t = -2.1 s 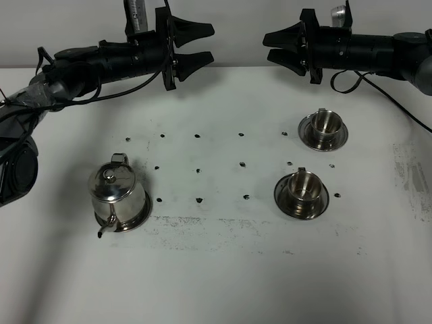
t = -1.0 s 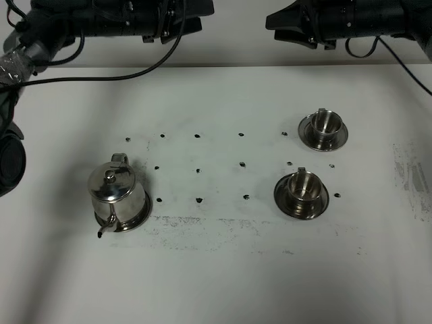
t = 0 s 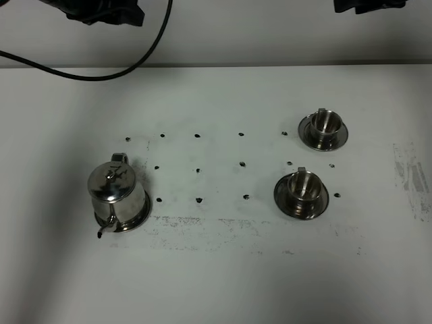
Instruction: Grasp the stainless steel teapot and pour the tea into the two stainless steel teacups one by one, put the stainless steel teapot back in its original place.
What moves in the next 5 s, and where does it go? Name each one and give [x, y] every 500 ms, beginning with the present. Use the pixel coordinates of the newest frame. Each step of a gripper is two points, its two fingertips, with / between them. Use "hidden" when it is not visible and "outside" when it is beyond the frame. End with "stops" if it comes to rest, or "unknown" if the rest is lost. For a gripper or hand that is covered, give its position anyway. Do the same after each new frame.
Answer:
left gripper: [121, 21]/[142, 19] [82, 26]/[105, 14] [63, 42]/[86, 29] [69, 73]/[85, 50] [81, 104]/[89, 72] [87, 111]/[96, 81] [112, 123]/[123, 95] [127, 135]/[139, 109] [128, 134]/[142, 107] [142, 131]/[157, 105] [165, 134]/[182, 109]
right gripper: [356, 11]/[335, 7] [415, 19]/[393, 14] outside outside outside outside outside outside outside outside outside

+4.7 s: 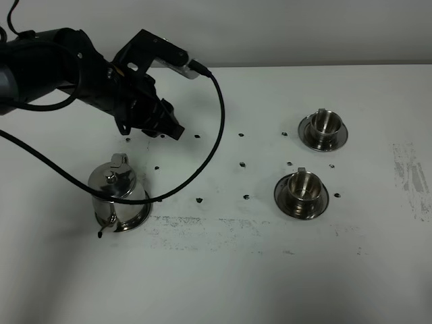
stainless steel teapot: [117, 194] [117, 194] [117, 194] [117, 194] [113, 194] [107, 196] [103, 197] stops
round steel teapot tray: [122, 209] [122, 209] [122, 209] [122, 209] [120, 209] [115, 209] [112, 211] stops
left gripper: [155, 135]/[171, 109] [172, 133]/[190, 108] [144, 148]/[161, 126] [127, 156]/[143, 135] [109, 161]/[123, 143] [91, 168]/[106, 154] [79, 175]/[95, 163] [72, 181]/[88, 171] [61, 165]/[72, 146] [54, 171]/[60, 151] [59, 182]/[64, 165]

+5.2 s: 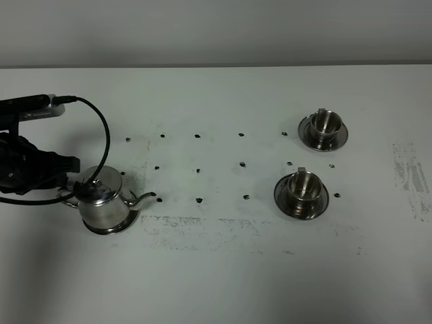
left gripper: [65, 183]/[69, 167] [65, 208]/[69, 189] [40, 216]/[50, 193] [33, 208]/[46, 180] [51, 205]/[63, 182] [57, 212]/[72, 198] [63, 218]/[81, 214] [68, 221]/[83, 218] [70, 223]/[82, 220] [73, 223]/[80, 221] [75, 222]/[81, 221]

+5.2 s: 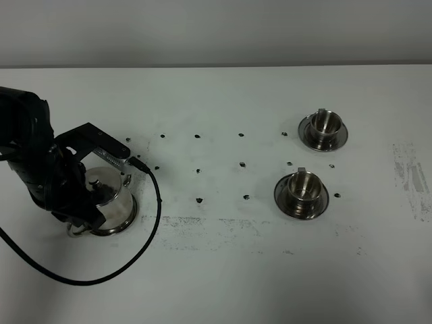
stainless steel teapot: [103, 199] [105, 191] [118, 157] [187, 110] [248, 80] [255, 92] [260, 91] [268, 90] [274, 88] [277, 85] [280, 88]
left gripper: [76, 222]/[82, 221] [78, 214]/[84, 213] [90, 178]/[95, 178] [157, 126]/[162, 128] [219, 92]/[223, 95] [223, 96]/[227, 99] [228, 90]/[231, 93] [236, 85]/[239, 89] [243, 80]/[246, 84] [248, 75]/[251, 79] [252, 75]/[255, 79]

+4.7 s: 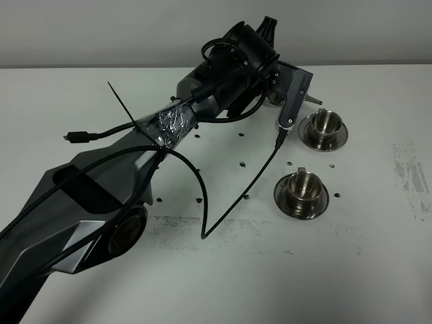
stainless steel teapot: [277, 84] [280, 88] [280, 84] [282, 83] [286, 81] [285, 77] [285, 76] [285, 75] [285, 76] [285, 80] [279, 81]
left gripper: [249, 73]/[252, 77] [253, 74]/[256, 78] [254, 68]/[257, 72] [258, 66]/[261, 70] [263, 62]/[266, 66] [264, 58]/[267, 62] [264, 57]/[267, 61] [265, 56]/[267, 60] [264, 58]/[267, 62] [262, 62]/[265, 66] [252, 69]/[255, 73]

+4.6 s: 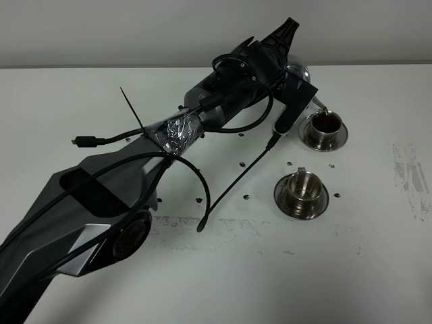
stainless steel teapot: [286, 80] [279, 81] [272, 82] [264, 106] [257, 129] [254, 127] [238, 137] [239, 145] [246, 142] [253, 139] [259, 137]
left gripper: [262, 63]/[265, 67] [251, 70]/[253, 74] [239, 78]/[242, 82] [231, 115]/[234, 119] [224, 139]/[228, 143] [221, 137]/[226, 140] [203, 139]/[207, 143] [206, 132]/[207, 137] [215, 124]/[217, 128] [227, 116]/[228, 121] [237, 111]/[237, 116]

